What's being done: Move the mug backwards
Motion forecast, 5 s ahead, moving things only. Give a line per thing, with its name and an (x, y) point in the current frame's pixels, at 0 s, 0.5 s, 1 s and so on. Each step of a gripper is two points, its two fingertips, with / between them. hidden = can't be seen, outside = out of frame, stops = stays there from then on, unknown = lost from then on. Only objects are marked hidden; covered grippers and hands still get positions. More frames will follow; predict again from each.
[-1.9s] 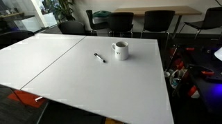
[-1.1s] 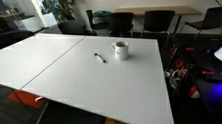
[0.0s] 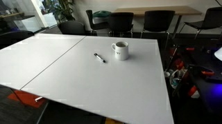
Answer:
gripper: outside outside/(141, 1) (139, 11)/(137, 15) (134, 17)/(132, 22) (132, 23)/(131, 27) (131, 23)/(130, 28) (126, 26)/(123, 31) (127, 33)/(124, 38) (125, 38)/(123, 44) (124, 40)/(121, 45) (121, 40)/(119, 46)

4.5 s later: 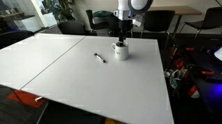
white mug: (121, 51) (121, 51) (120, 51) (119, 51) (118, 49) (114, 43) (110, 38) (106, 37) (104, 37) (103, 39) (102, 40)
gripper: (124, 40)/(122, 45) (122, 40)/(119, 46) (120, 42)/(118, 46) (119, 45)/(119, 46) (119, 44)/(119, 44) (117, 38)/(116, 38) (113, 33)/(112, 34) (108, 32)/(108, 32) (107, 33)/(107, 34) (106, 35)/(106, 35) (105, 36)/(104, 36)

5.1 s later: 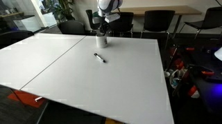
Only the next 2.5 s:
gripper: (105, 36)/(104, 36) (105, 33)/(101, 35) (104, 31)/(100, 33) (105, 26)/(100, 28) (110, 25)/(104, 28) (122, 29)/(117, 32)

